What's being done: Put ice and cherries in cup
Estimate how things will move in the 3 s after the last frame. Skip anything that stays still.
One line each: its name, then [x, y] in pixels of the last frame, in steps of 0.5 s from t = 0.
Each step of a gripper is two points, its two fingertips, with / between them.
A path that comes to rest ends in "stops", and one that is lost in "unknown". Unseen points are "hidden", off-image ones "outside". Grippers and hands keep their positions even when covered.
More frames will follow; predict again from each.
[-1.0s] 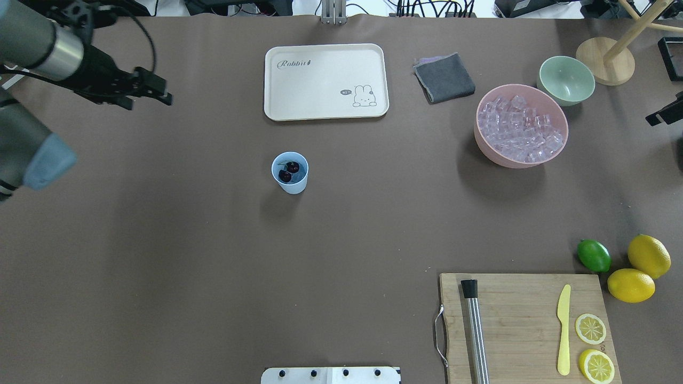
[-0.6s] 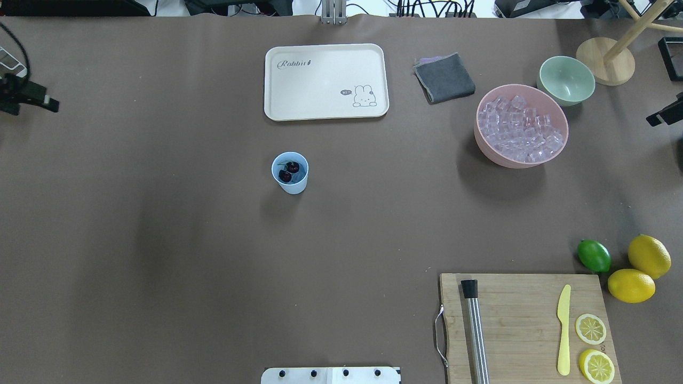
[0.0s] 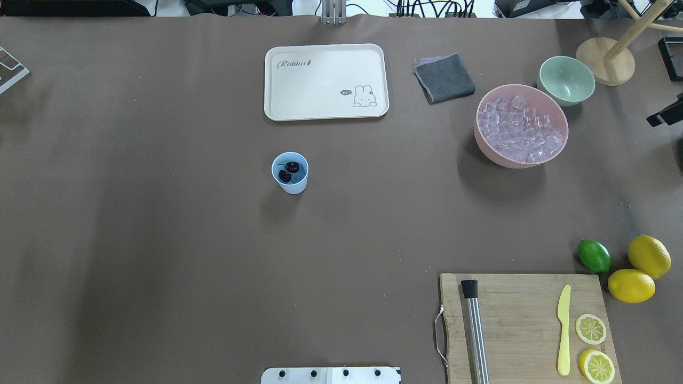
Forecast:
robot's right gripper: [653, 121]/[682, 100] [660, 119]/outside [666, 117]/outside [672, 120]/outside [678, 116]/outside outside outside

